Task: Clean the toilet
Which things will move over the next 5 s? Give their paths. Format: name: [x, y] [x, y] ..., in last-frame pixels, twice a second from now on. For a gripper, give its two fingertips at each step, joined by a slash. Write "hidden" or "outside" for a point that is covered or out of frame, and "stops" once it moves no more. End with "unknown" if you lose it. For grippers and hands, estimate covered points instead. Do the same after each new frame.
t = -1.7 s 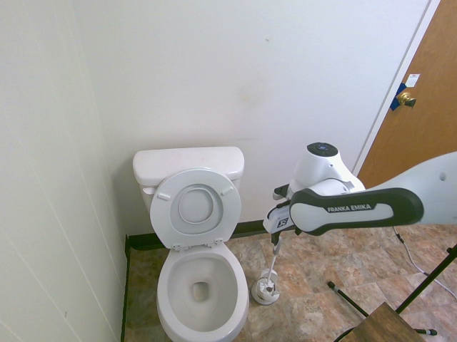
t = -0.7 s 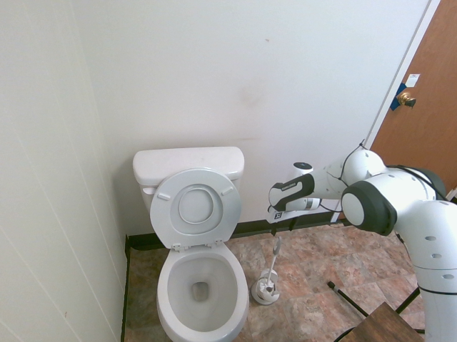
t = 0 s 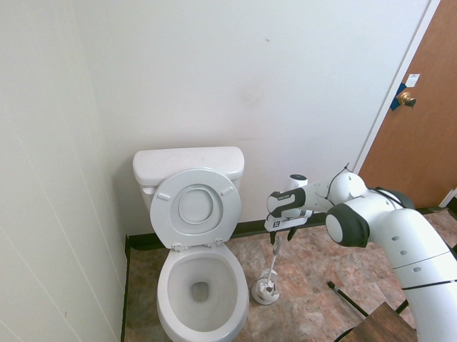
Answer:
white toilet brush: [271, 271] [271, 271] [271, 270] [271, 270] [272, 271] [279, 271] [289, 261] [287, 245] [256, 238] [225, 238] [212, 240]
robot gripper: [273, 244]/[288, 241] [271, 245]/[286, 242] [274, 247]/[284, 244] [276, 247]/[282, 246] [279, 250]/[283, 248] [286, 250]/[291, 248] [296, 239]/[302, 237] [297, 221]/[304, 218] [266, 212]/[273, 209] [234, 212]/[240, 209] [217, 215]/[224, 213]

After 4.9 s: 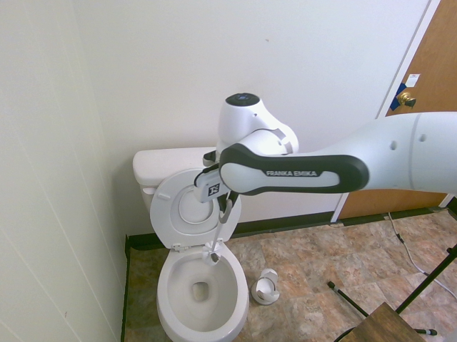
white toilet brush: [216, 237] [202, 248] [194, 256] [188, 266] [191, 278] [200, 275] [210, 261] [197, 260] [187, 260] [200, 238] [250, 209]
robot gripper: [223, 212]/[230, 209] [204, 225]/[209, 223] [193, 236]/[199, 234] [186, 246]/[192, 244] [186, 259]/[192, 257] [196, 256]/[201, 253] [208, 240]/[213, 238] [193, 241]/[198, 239] [181, 240]/[187, 238] [195, 211]/[203, 209] [256, 179]/[264, 176]

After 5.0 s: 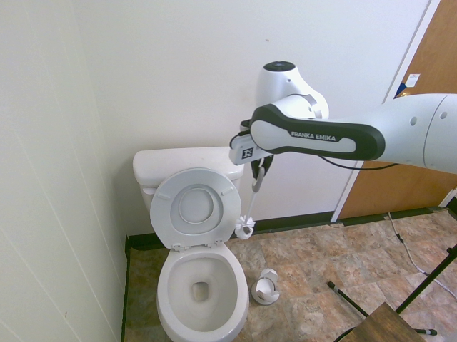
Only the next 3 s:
white toilet brush: [250, 209] [269, 225] [282, 238] [286, 250] [284, 261] [277, 267] [273, 269]
robot gripper: [256, 179]/[264, 176] [276, 196]/[283, 194] [290, 211]/[296, 209] [294, 221]/[300, 220] [291, 232]/[297, 231] [283, 238]/[289, 237] [279, 239]/[284, 239]

